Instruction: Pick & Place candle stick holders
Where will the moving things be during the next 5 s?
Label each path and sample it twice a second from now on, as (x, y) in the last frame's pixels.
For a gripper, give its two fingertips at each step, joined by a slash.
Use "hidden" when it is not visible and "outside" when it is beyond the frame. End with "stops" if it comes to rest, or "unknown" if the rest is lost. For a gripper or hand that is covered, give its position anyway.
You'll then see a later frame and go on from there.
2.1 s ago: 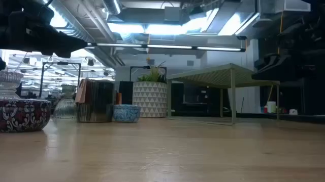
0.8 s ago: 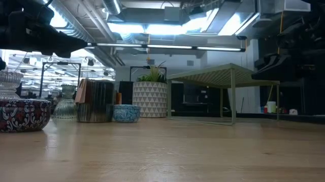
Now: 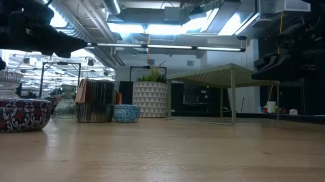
robot's right gripper: (254, 80)/(253, 80) (254, 80)/(253, 80) (253, 74)/(253, 74) (253, 43)/(252, 43) (312, 16)/(308, 18) (301, 9)/(297, 10) (306, 6)/(302, 7) (290, 27)/(287, 28) (277, 34)/(275, 35) stops

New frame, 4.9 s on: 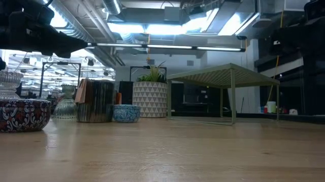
robot's left gripper: (87, 46)/(84, 45) (87, 46)/(84, 45) (87, 46)/(84, 45) (87, 46)/(84, 45) (87, 46)/(84, 45) (87, 46)/(84, 45) (87, 43)/(84, 42) (91, 31)/(89, 27) (111, 44)/(112, 42) (112, 66)/(114, 67) (109, 88)/(111, 91)

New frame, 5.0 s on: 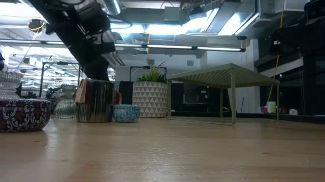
ribbed metallic candle holder with orange tag: (106, 104) (107, 104) (110, 104) (121, 92) (131, 80) (144, 63) (167, 47) (193, 43) (199, 55) (201, 58) (205, 60)
robot's left gripper: (109, 88)/(111, 91) (110, 94)/(110, 96) (108, 96)/(108, 97) (116, 87)/(116, 87) (125, 77)/(125, 77) (144, 45)/(144, 45) (169, 33)/(169, 33) (193, 30)/(193, 30) (199, 41)/(199, 41) (203, 43)/(203, 43) (210, 47)/(210, 47)

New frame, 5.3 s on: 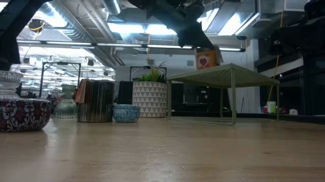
ribbed metallic candle holder with orange tag: (207, 62) (207, 63) (207, 64) (207, 64) (207, 64) (207, 64) (207, 64) (207, 64) (210, 65) (215, 66) (220, 67)
robot's left gripper: (211, 49)/(212, 48) (203, 36)/(205, 34) (190, 36)/(192, 35) (169, 29)/(171, 27) (172, 38)/(174, 35) (184, 46)/(189, 46) (199, 59)/(203, 59) (199, 65)/(199, 65) (202, 64)/(202, 64) (213, 66)/(213, 66) (216, 69)/(216, 69)

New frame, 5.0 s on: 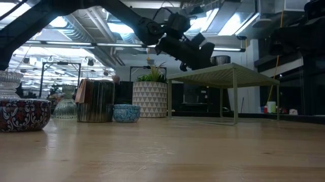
ribbed metallic candle holder with orange tag: (95, 101) (95, 101) (95, 101) (95, 101) (95, 101) (95, 101) (96, 101) (98, 101) (99, 101) (111, 90) (144, 54)
small blue patterned tin: (126, 113) (126, 113) (126, 113) (126, 113) (126, 113) (126, 113) (127, 113) (128, 113) (129, 113) (140, 114) (144, 114)
robot's left gripper: (216, 69)/(216, 69) (216, 64)/(216, 64) (210, 58)/(211, 58) (182, 16)/(182, 16) (140, 16)/(140, 16) (118, 51)/(118, 48) (104, 78)/(103, 80) (103, 88)/(103, 89) (101, 89)/(101, 89) (116, 74)/(116, 74) (149, 33)/(149, 33)

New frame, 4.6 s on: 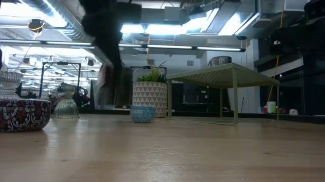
ribbed metallic candle holder with orange tag: (115, 86) (151, 46) (181, 35) (201, 48) (213, 56) (212, 58) (210, 60) (210, 60) (211, 60) (216, 60) (225, 61)
robot's left gripper: (122, 68)/(122, 68) (153, 28)/(153, 28) (181, 22)/(181, 22) (212, 27)/(212, 27) (217, 37)/(217, 37) (217, 44)/(217, 44) (217, 45)/(217, 44) (196, 36)/(197, 34) (195, 61)/(196, 61) (211, 63)/(212, 63) (218, 61)/(219, 61)

